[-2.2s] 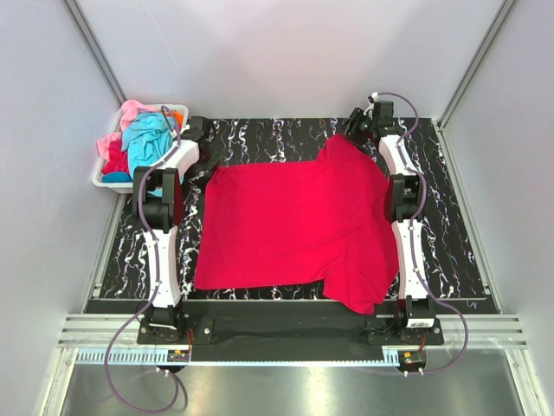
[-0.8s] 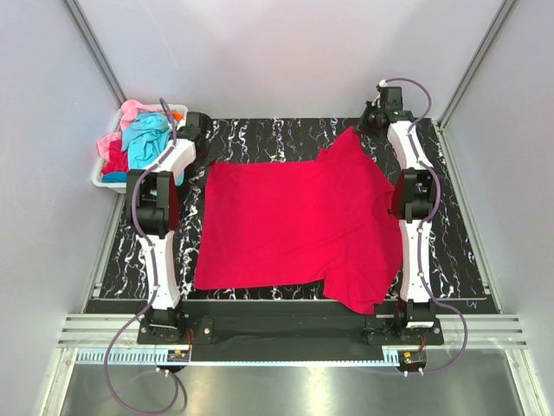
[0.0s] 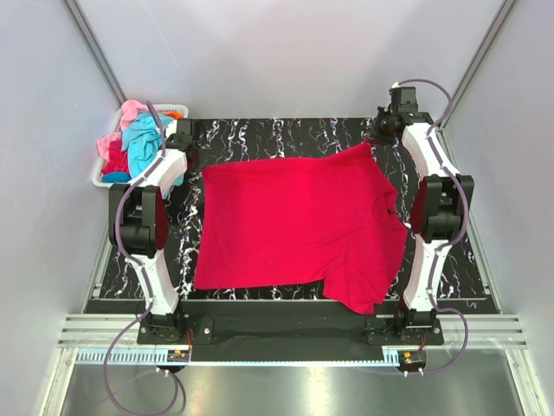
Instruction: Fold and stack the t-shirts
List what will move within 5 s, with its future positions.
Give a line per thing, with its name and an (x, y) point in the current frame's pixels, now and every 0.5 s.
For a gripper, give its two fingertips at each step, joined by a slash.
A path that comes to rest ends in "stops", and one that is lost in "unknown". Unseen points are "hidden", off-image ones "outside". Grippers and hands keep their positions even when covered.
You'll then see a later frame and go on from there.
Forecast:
red t-shirt: (306, 224) (306, 232) (306, 237) stops
robot's left gripper: (201, 166)/(201, 166) (197, 173)/(197, 173) (203, 199)/(203, 199) (193, 221)/(203, 211) (231, 201)/(242, 194) (241, 204)/(252, 198) (239, 209)/(251, 203) (239, 210)/(250, 205) (238, 211)/(250, 205) (238, 213)/(249, 207) (238, 216)/(248, 211)
robot's right gripper: (367, 139)/(367, 139) (378, 156)/(378, 156) (385, 192)/(385, 192) (382, 209)/(392, 215) (357, 208)/(363, 212) (338, 182)/(343, 185) (333, 194)/(339, 197) (342, 201)/(343, 201) (343, 203)/(350, 204) (346, 206)/(350, 206) (345, 210)/(345, 210)

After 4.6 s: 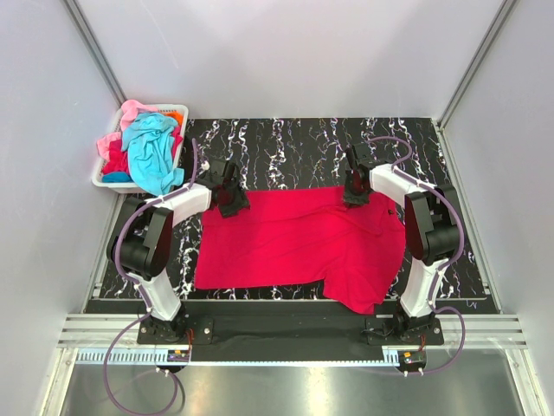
red t-shirt: (306, 238) (306, 238) (306, 238) (306, 238) (306, 238) (307, 233) (307, 218) (307, 203) (306, 197) stops
robot's left gripper: (238, 213)/(249, 207) (237, 216)/(248, 211) (233, 220)/(243, 215) (229, 219)/(241, 214) (231, 200)/(244, 195) (228, 207)/(245, 200) (225, 198)/(244, 189) (230, 169)/(247, 159) (208, 165)/(226, 153) (199, 233)/(217, 219) (192, 248)/(207, 234)
robot's right gripper: (346, 206)/(349, 206) (344, 211)/(344, 211) (331, 239)/(338, 240) (335, 222)/(347, 224) (352, 209)/(364, 212) (354, 214)/(369, 218) (354, 199)/(368, 204) (351, 173)/(364, 178) (361, 165)/(376, 170) (366, 223)/(379, 230) (363, 234)/(376, 242)

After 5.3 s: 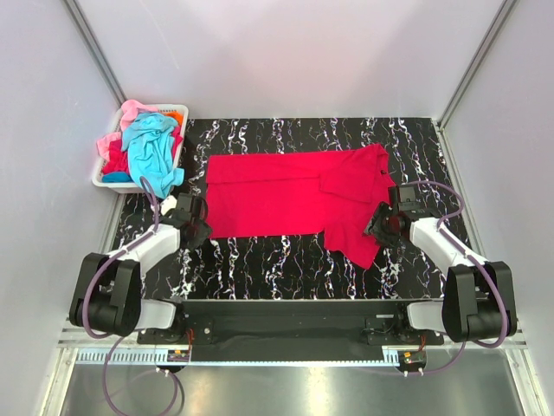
robot's left gripper: (199, 243)/(207, 234) (203, 234)/(205, 232) (204, 233)/(204, 233) (204, 233)/(204, 233) (205, 233)/(205, 233) (207, 233)/(207, 233) (205, 227)/(205, 227) (200, 236)/(200, 236) (200, 231)/(200, 231) (204, 199)/(204, 199) (206, 186)/(206, 186)
robot's right gripper: (363, 233)/(375, 241) (366, 235)/(378, 243) (368, 247)/(380, 255) (362, 257)/(371, 264) (364, 264)/(373, 270) (365, 261)/(365, 261) (375, 246)/(375, 246) (383, 245)/(383, 245) (377, 228)/(377, 228) (374, 179)/(374, 179) (374, 172)/(374, 172)

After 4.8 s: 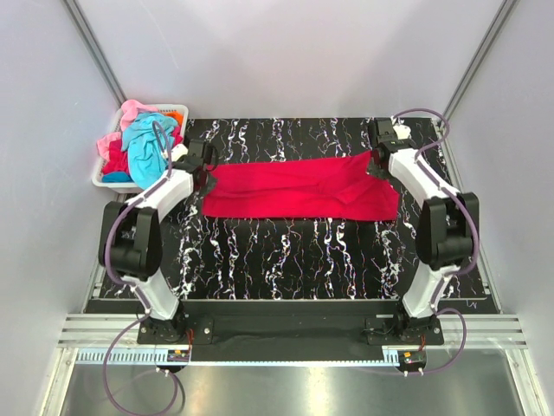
robot's left gripper: (207, 190)/(207, 190) (201, 187)/(201, 187) (194, 188)/(209, 175) (203, 184)/(219, 172) (228, 188)/(245, 180) (228, 192)/(245, 183) (228, 196)/(245, 187) stops
robot's right gripper: (378, 176)/(378, 176) (372, 161)/(372, 161) (364, 155)/(380, 161) (364, 167)/(380, 174) (346, 174)/(358, 180) (337, 174)/(345, 179) (336, 176)/(337, 177) (334, 164)/(334, 164) (323, 158)/(327, 160) (333, 152)/(337, 154) (340, 164)/(344, 165)

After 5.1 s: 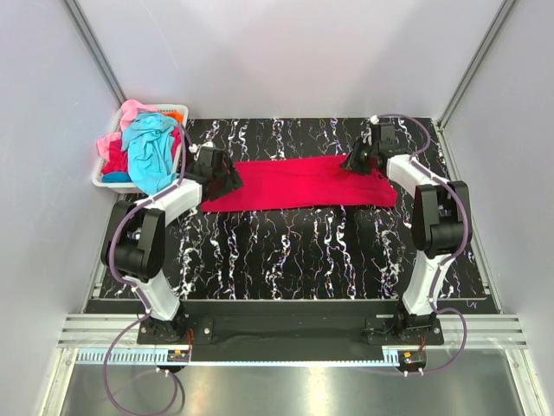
robot's left gripper: (224, 192)/(241, 184) (225, 191)/(242, 183) (226, 194)/(242, 185) (226, 192)/(243, 183) (227, 192)/(243, 183) (227, 191)/(243, 183) (227, 191)/(243, 183) (227, 192)/(243, 184) (226, 191)/(243, 183) (222, 180)/(239, 171) (220, 181)/(236, 172)
robot's right gripper: (340, 166)/(344, 168) (343, 166)/(345, 167) (346, 167)/(348, 169) (335, 156)/(336, 157) (335, 155)/(338, 157) (343, 152)/(347, 154) (344, 171)/(348, 173) (341, 160)/(344, 162) (331, 161)/(334, 162) (337, 154)/(344, 157) (341, 175)/(349, 179)

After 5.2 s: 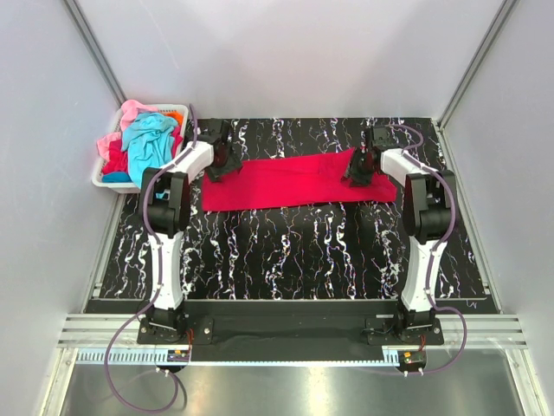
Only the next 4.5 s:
red t-shirt: (300, 180) (300, 183) (301, 192) (312, 204) (316, 208) (319, 212) (322, 215) (320, 217) (318, 219) (318, 221)
robot's left gripper: (221, 181)/(237, 172) (219, 197)/(235, 188) (240, 231)/(259, 226) (281, 263)/(299, 266) (301, 277)/(317, 284) (298, 236)/(318, 245) (303, 183)/(320, 180) (321, 165)/(332, 155) (317, 167)/(330, 158) (308, 166)/(323, 160)
robot's right gripper: (342, 180)/(350, 184) (346, 175)/(354, 180) (345, 165)/(354, 169) (343, 160)/(351, 164) (342, 160)/(350, 164) (352, 158)/(368, 165) (342, 228)/(356, 234) (325, 237)/(336, 243) (310, 247)/(319, 251) (316, 257)/(325, 261)

